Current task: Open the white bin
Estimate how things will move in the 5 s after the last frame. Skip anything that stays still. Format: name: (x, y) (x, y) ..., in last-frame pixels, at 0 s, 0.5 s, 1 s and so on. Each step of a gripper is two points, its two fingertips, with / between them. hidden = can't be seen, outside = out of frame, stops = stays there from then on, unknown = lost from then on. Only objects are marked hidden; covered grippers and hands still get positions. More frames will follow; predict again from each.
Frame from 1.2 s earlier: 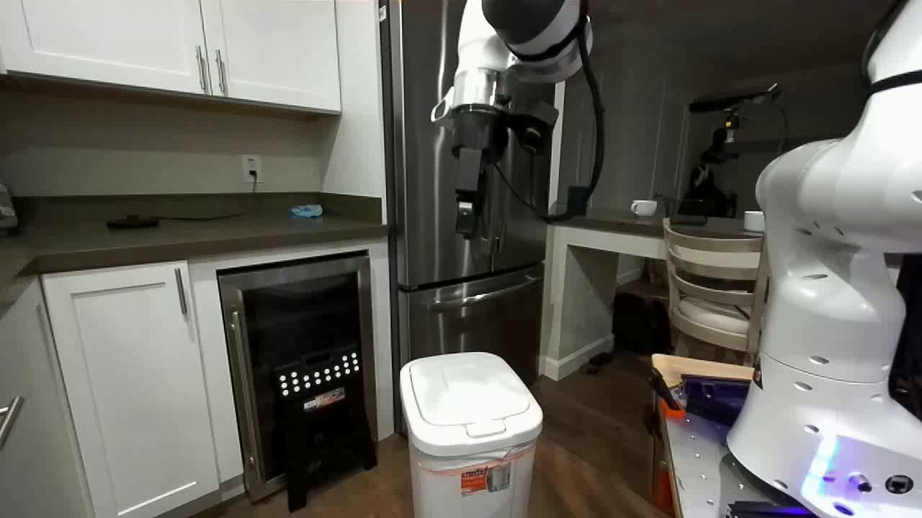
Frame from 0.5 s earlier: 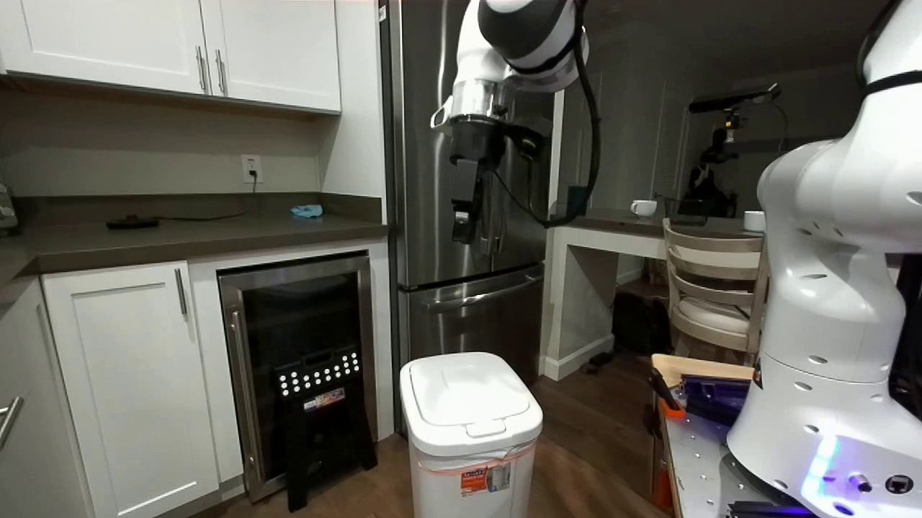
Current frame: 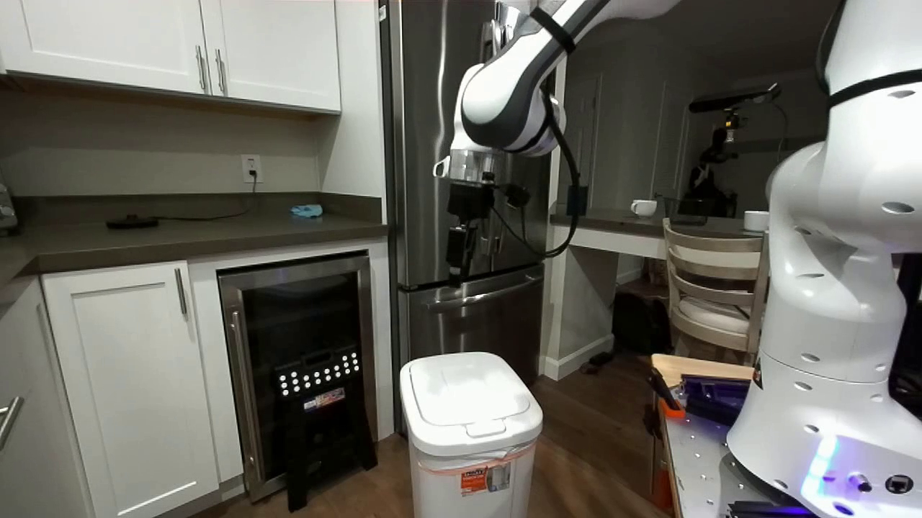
gripper: (463, 278)/(455, 287) (472, 309)/(468, 314) (476, 346)/(475, 346) (502, 379)/(502, 379) (526, 425)/(526, 426) (493, 439)/(493, 439) (474, 411)/(474, 412) (475, 410)/(475, 410) (468, 403)/(468, 403) (478, 398)/(477, 398) (497, 409)/(497, 409)

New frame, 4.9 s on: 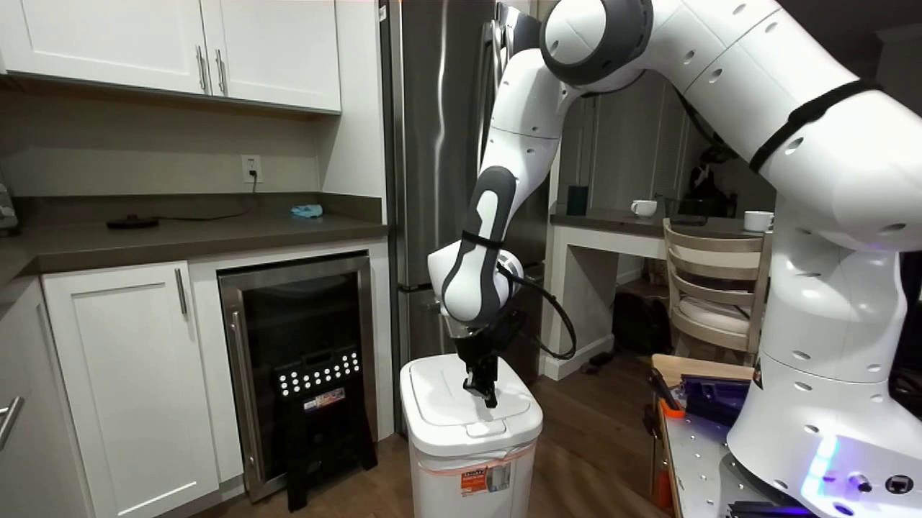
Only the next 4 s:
white trash bin with hinged lid: (470, 439) (470, 439) (470, 439) (467, 439) (463, 439) (462, 439) (462, 438) (462, 433) (461, 411)
gripper: (493, 405)/(493, 405) (498, 421)/(498, 422) (501, 438)/(501, 438) (494, 433)/(494, 434) (479, 426)/(478, 427) (480, 423)/(480, 423) (493, 433)/(492, 434) (488, 423)/(488, 423) (487, 366)/(487, 367)

